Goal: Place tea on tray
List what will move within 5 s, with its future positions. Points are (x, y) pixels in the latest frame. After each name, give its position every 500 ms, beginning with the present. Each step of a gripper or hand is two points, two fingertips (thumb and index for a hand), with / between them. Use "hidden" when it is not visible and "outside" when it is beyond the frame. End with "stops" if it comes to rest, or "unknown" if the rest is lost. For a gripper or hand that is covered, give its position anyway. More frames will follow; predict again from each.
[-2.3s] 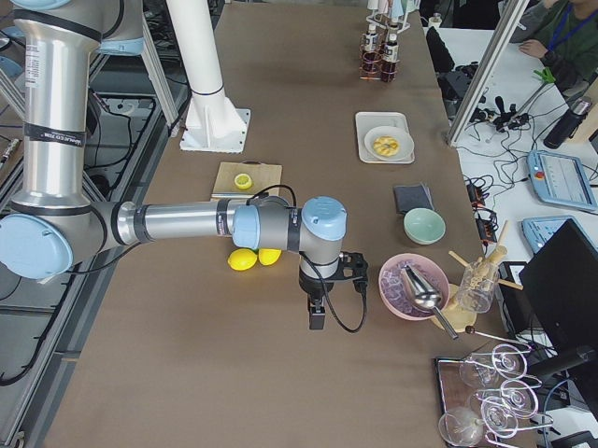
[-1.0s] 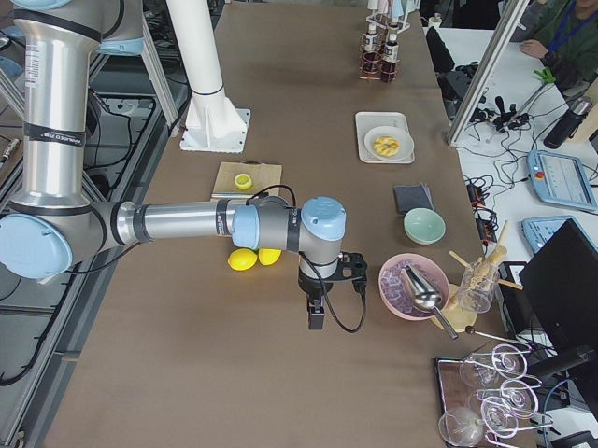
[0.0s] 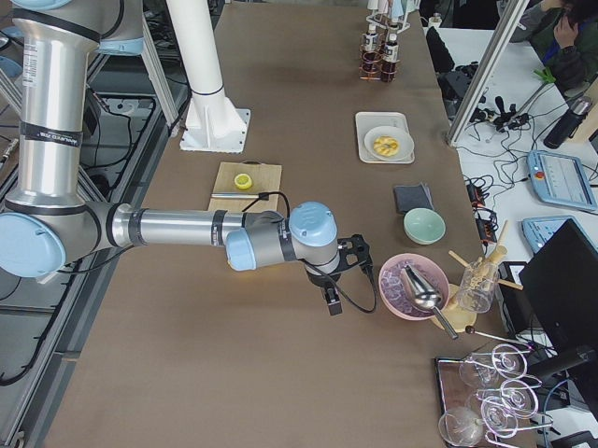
robot's left gripper: outside outside outside outside/(360, 1) (366, 3)/(364, 9) (368, 12)/(367, 20) (368, 21)/(366, 31) (371, 27)/(369, 36) (373, 25)/(370, 34) (373, 25)/(371, 33) (374, 26)/(373, 30)
robot's right gripper: (325, 276)/(334, 307) (320, 286)/(329, 318) (347, 250)/(358, 279) (352, 210)/(362, 235) (351, 163)/(361, 184) (347, 149)/(357, 170) stops

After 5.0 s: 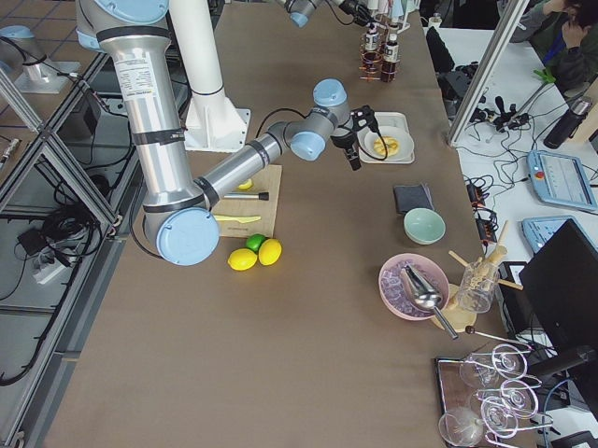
dark tea bottle with white cap: (371, 44) (373, 33) (374, 22) (371, 23) (367, 27) (362, 34) (343, 64) (330, 87) (323, 102) (320, 109) (320, 109)
hand on the left: (562, 9)/(567, 3) (563, 9)/(568, 3) (563, 8)/(569, 3) outside outside outside outside (530, 17)/(535, 25) stops
hand on the right: (584, 28)/(573, 21) (576, 29)/(567, 22) (568, 31)/(562, 24) (571, 30)/(565, 26) (577, 28)/(571, 29) (582, 28)/(574, 32) (572, 36)/(564, 42) (572, 37)/(564, 41) (585, 30)/(579, 27) (591, 27)/(585, 21) (591, 27)/(585, 21)
robot's left gripper: (375, 25)/(374, 29) (379, 12)/(378, 16) outside outside outside (370, 4)/(370, 6) (349, 45)/(347, 49) (332, 74)/(330, 78) (325, 82)/(323, 87) stops
robot's right gripper: (347, 149)/(356, 168) (347, 148)/(356, 168) (346, 147)/(356, 167) (345, 147)/(355, 167) (345, 144)/(355, 164) (345, 135)/(355, 154) (344, 120)/(354, 139) stops

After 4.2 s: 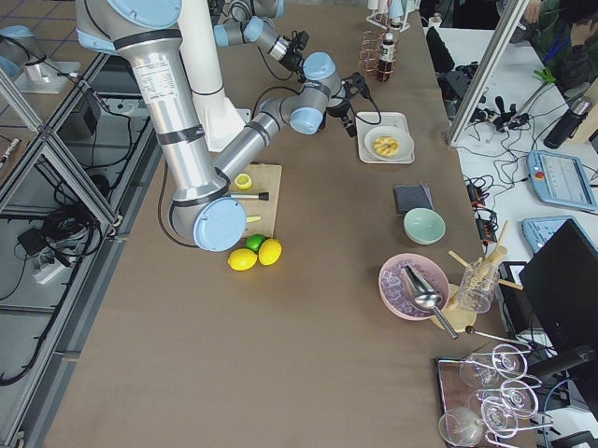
hand on the left: (527, 16)/(532, 23) (527, 16)/(532, 23) (527, 16)/(532, 23) (527, 16)/(531, 23) (526, 15)/(531, 23) (526, 15)/(531, 22) (526, 15)/(531, 22) (528, 15)/(533, 22) (538, 13)/(546, 17) (551, 8)/(562, 8) outside
hand on the right: (591, 27)/(585, 21) (591, 27)/(585, 21) (591, 27)/(585, 21) (589, 28)/(583, 21) (587, 28)/(581, 22) (586, 29)/(579, 23) (586, 29)/(579, 24) (582, 29)/(574, 26) (562, 26)/(552, 34) stops
robot's left gripper: (324, 83)/(322, 88) (324, 84)/(322, 89) (323, 79)/(321, 87) (325, 57)/(320, 69) (337, 40)/(332, 50) (348, 14)/(340, 25) stops
robot's right gripper: (343, 116)/(353, 135) (342, 117)/(353, 135) (342, 116)/(353, 135) (340, 110)/(351, 128) (331, 87)/(341, 105) (318, 78)/(327, 94) (314, 82)/(324, 94) (311, 84)/(321, 96) (310, 79)/(319, 91) (316, 80)/(325, 91) (322, 82)/(329, 91)

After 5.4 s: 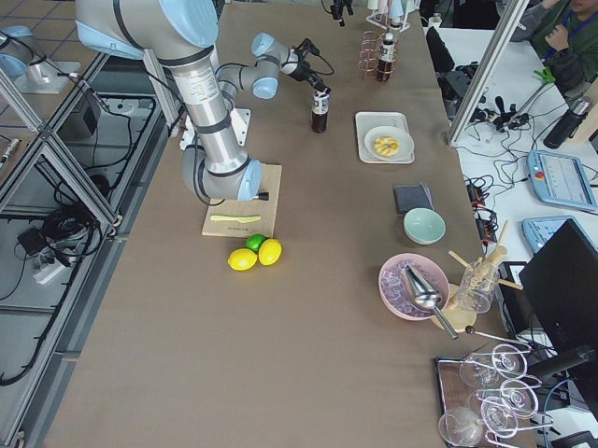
dark tea bottle with white cap: (320, 109) (320, 109) (322, 108) (343, 97) (365, 86) (376, 94) (387, 104) stops
hand on the right: (560, 28)/(550, 35) (556, 29)/(547, 37) (551, 31)/(543, 40) (540, 38)/(531, 44) (529, 44)/(520, 49) (525, 38)/(516, 44) (521, 30)/(513, 38) stops
robot's left gripper: (351, 16)/(343, 27) (351, 16)/(343, 27) (351, 15)/(343, 26) (350, 11)/(343, 19) (349, 0)/(342, 9) outside/(343, 5) outside/(344, 5) outside/(344, 5) outside/(343, 4) outside outside
robot's right gripper: (323, 84)/(329, 92) (321, 86)/(326, 93) (322, 84)/(325, 89) (337, 68)/(340, 73) (370, 63)/(373, 68) (392, 73)/(394, 78) (392, 83)/(395, 88) (390, 84)/(393, 90) (390, 79)/(397, 93) (383, 120)/(389, 138) (368, 173)/(375, 197)

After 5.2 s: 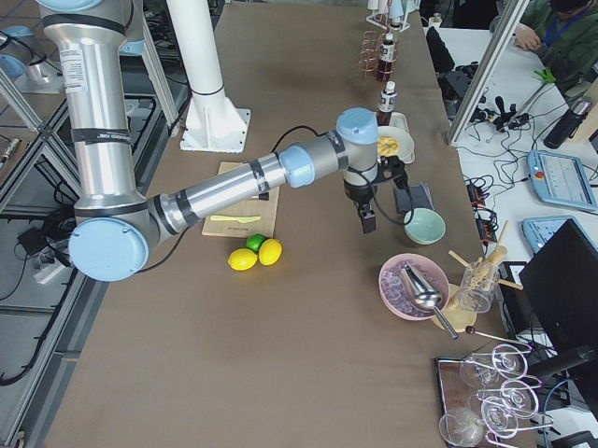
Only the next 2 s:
robot's right gripper: (358, 205)/(367, 231) (320, 289)/(327, 321) (313, 303)/(318, 336) stops

